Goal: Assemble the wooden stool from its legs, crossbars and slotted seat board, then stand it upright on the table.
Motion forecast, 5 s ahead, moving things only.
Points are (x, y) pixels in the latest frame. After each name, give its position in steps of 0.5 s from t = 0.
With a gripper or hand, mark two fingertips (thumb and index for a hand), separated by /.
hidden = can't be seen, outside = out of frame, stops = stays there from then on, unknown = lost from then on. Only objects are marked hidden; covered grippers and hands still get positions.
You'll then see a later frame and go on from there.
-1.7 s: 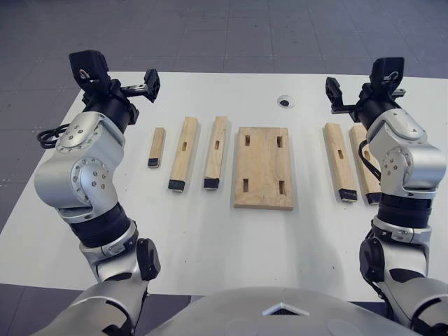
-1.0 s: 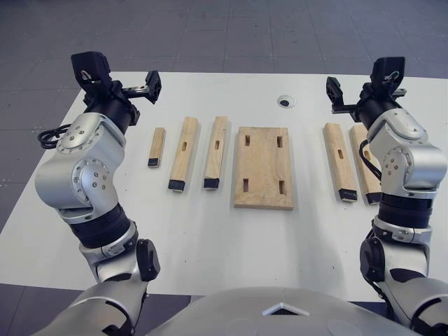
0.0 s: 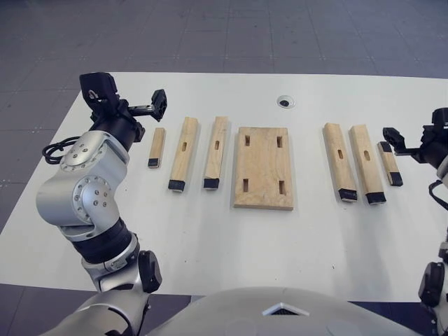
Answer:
short wooden crossbar with two black ends: (389, 165) (389, 165) (389, 165) (388, 165) (385, 162) (345, 126) (280, 68) (242, 68) (230, 76) (227, 71) (227, 68)
left gripper: (104, 91)/(162, 90) (107, 90)/(164, 89) (111, 88)/(167, 88) (112, 86)/(169, 87) (110, 86)/(167, 85) (147, 67)/(191, 58) (210, 33)/(232, 13) (233, 39)/(252, 18) (224, 46)/(240, 25) (221, 51)/(231, 36) (221, 54)/(228, 46)
right gripper: (385, 129)/(435, 128) (386, 152)/(433, 150) (387, 174)/(430, 171) (383, 177)/(405, 173) (386, 174)/(400, 171) (347, 142)/(359, 138) (282, 91)/(294, 84) (245, 91)/(257, 81) (236, 100)/(247, 89) stops

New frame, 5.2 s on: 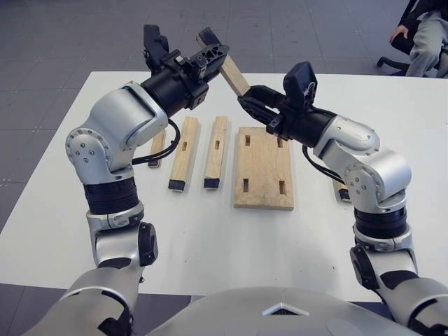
short wooden crossbar with two black ends: (228, 69) (203, 72) (182, 78) (177, 99) (171, 120) (171, 128) (175, 127) (176, 132) (178, 133) (181, 132) (183, 132)
left gripper: (222, 55)/(229, 47) (197, 57)/(204, 53) (176, 63)/(184, 62) (169, 86)/(177, 85) (162, 109)/(171, 107) (162, 118)/(171, 116) (167, 118)/(175, 116) (169, 124)/(176, 122) (172, 125)/(179, 123) (173, 123)/(183, 121) (168, 121)/(186, 120)
right gripper: (238, 99)/(250, 87) (244, 106)/(266, 85) (253, 109)/(284, 81) (272, 92)/(309, 71) (290, 76)/(334, 61) (296, 70)/(342, 57) stops
hand on the left: (406, 37)/(392, 41) (400, 56)/(390, 60) (395, 71)/(388, 74) outside outside outside (444, 46)/(447, 50) (442, 46)/(446, 55) (433, 42)/(435, 53) (423, 37)/(424, 50) (422, 36)/(423, 48)
hand on the right: outside outside outside outside outside outside outside (435, 46)/(430, 53) (428, 41)/(420, 48) (421, 35)/(411, 42) (421, 34)/(410, 40)

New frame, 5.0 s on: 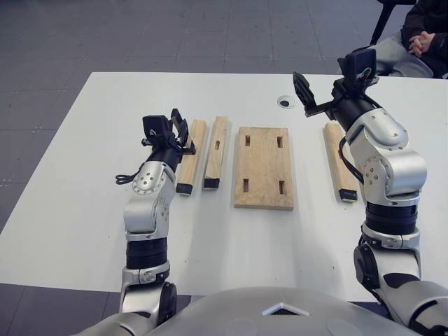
short wooden crossbar with two black ends: (183, 132) (183, 132) (183, 132) (186, 134) (189, 136) (186, 136) (188, 137) (181, 136) (173, 121) hidden hidden
slotted wooden leg with black tip: (191, 158) (191, 158) (191, 158) (191, 159) (191, 160) (191, 160) (192, 160) (190, 159) (196, 119) (240, 15) (255, 19)
left gripper: (168, 121)/(186, 120) (154, 51)/(174, 50) (143, 0)/(166, 0) (144, 19)/(169, 19) (145, 37)/(172, 37) (169, 182)/(195, 183) (175, 186)/(199, 188) (175, 177)/(190, 179) (185, 141)/(200, 141) (231, 41)/(242, 38) (245, 48)/(256, 45)
right gripper: (294, 72)/(339, 59) (292, 72)/(337, 59) (292, 71)/(337, 58) (293, 70)/(338, 58) (294, 69)/(339, 58) (298, 78)/(344, 67) (298, 78)/(344, 67) (295, 74)/(340, 63) (313, 30)/(357, 31) (278, 0)/(318, 0) (268, 0)/(299, 0)
hand on the left: (422, 36)/(423, 48) (420, 34)/(421, 48) (419, 34)/(420, 48) (419, 34)/(420, 48) (419, 34)/(420, 48) (435, 41)/(440, 53) (446, 48)/(447, 58) (446, 50)/(447, 60) (446, 47)/(447, 56) stops
hand on the right: (421, 34)/(410, 40) (419, 32)/(408, 39) (419, 32)/(408, 39) (418, 32)/(407, 39) (418, 32)/(407, 39) (433, 39)/(421, 46) (445, 48)/(437, 55) (445, 49)/(438, 57) (445, 46)/(438, 54) (443, 45)/(435, 54) outside

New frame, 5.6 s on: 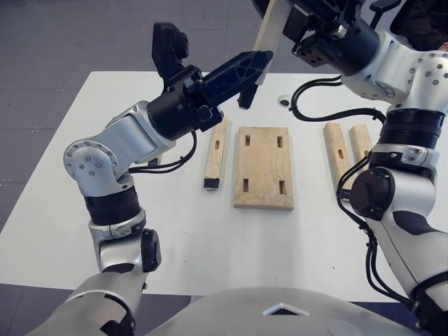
short wooden crossbar with two black ends: hidden hidden (277, 24) (283, 25) (287, 14) (288, 12) (273, 73) (262, 110) (263, 115) (261, 116) (267, 130)
slotted wooden leg with black tip: (273, 24) (290, 10) (308, 55) (311, 50) (308, 43) (310, 39) (308, 81) (302, 110) (303, 116) (300, 116) (307, 133)
wooden seat board with four slots: (264, 167) (264, 167) (264, 167) (264, 167) (264, 167) (264, 167) (256, 177) (251, 182) (250, 183) (249, 184) (248, 192)
left gripper: (262, 56)/(273, 53) (194, 15)/(196, 0) (224, 160)/(245, 174) (228, 167)/(248, 180) (231, 176)/(246, 189) (237, 180)/(246, 191) (230, 188)/(237, 199) (224, 192)/(229, 203) (223, 192)/(227, 203) (222, 193)/(226, 204) (219, 196)/(222, 207)
right gripper: (256, 0)/(277, 0) (277, 0)/(287, 0) (290, 55)/(281, 61) (293, 56)/(283, 62) (290, 44)/(281, 49) (291, 41)/(282, 45) (281, 96)/(278, 107) (277, 127)/(274, 142) (278, 129)/(275, 147) (277, 129)/(273, 147) (281, 144)/(278, 162)
hand on the right: outside (444, 43)/(436, 50) (445, 43)/(437, 50) (444, 43)/(436, 51) (442, 41)/(433, 50) (439, 41)/(429, 51) (438, 42)/(428, 52) (438, 42)/(428, 52) (438, 43)/(427, 54) stops

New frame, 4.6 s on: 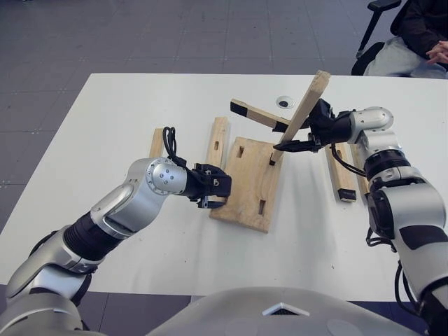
short wooden crossbar with two black ends: (260, 116) (268, 130) (271, 129) (269, 127) (269, 124) (271, 124) (274, 125) (277, 125) (279, 125) (262, 115) (245, 106)
slotted wooden leg with black tip: (300, 116) (307, 133) (308, 133) (307, 131) (307, 127) (309, 126) (312, 126) (314, 126) (316, 127) (298, 115) (280, 104)
slotted wooden leg with black tip: (215, 153) (215, 153) (215, 153) (215, 153) (215, 153) (215, 153) (216, 153) (216, 153) (216, 153) (210, 151) (203, 149)
wooden seat board with four slots: (249, 184) (248, 193) (248, 193) (248, 191) (248, 190) (252, 191) (255, 191) (258, 192) (260, 192) (249, 182) (237, 171)
left gripper: (221, 193)/(225, 204) (219, 196)/(222, 207) (218, 196)/(221, 206) (218, 195)/(222, 206) (218, 195)/(222, 205) (219, 192)/(227, 206) (219, 189)/(232, 207) (220, 188)/(235, 207) (221, 188)/(236, 207) (210, 179)/(229, 193) (200, 171)/(223, 180)
right gripper: (277, 129)/(273, 147) (282, 144)/(279, 161) (283, 144)/(280, 161) (283, 142)/(280, 163) (286, 138)/(282, 169) (290, 85)/(303, 104) (295, 32)/(324, 39) (298, 0)/(336, 0) outside outside outside

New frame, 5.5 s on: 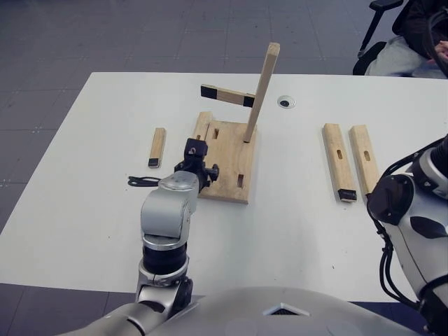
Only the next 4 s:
slotted wooden leg with black tip: (367, 164) (367, 164) (367, 164) (367, 164) (373, 163) (419, 18) (265, 1) (224, 7) (222, 7)
left gripper: (189, 163)/(216, 167) (150, 132)/(186, 133) (111, 100)/(155, 100) (105, 87)/(157, 87) (114, 88)/(163, 89) (162, 69)/(195, 65) (168, 0)/(193, 0) (214, 0)/(227, 0) (216, 0)/(226, 0)
right gripper: outside outside (362, 149)/(408, 148) (354, 178)/(395, 176) (367, 179)/(391, 177) (405, 49)/(434, 48) (270, 0)/(258, 0) (239, 4)/(221, 31) (237, 2)/(217, 31)

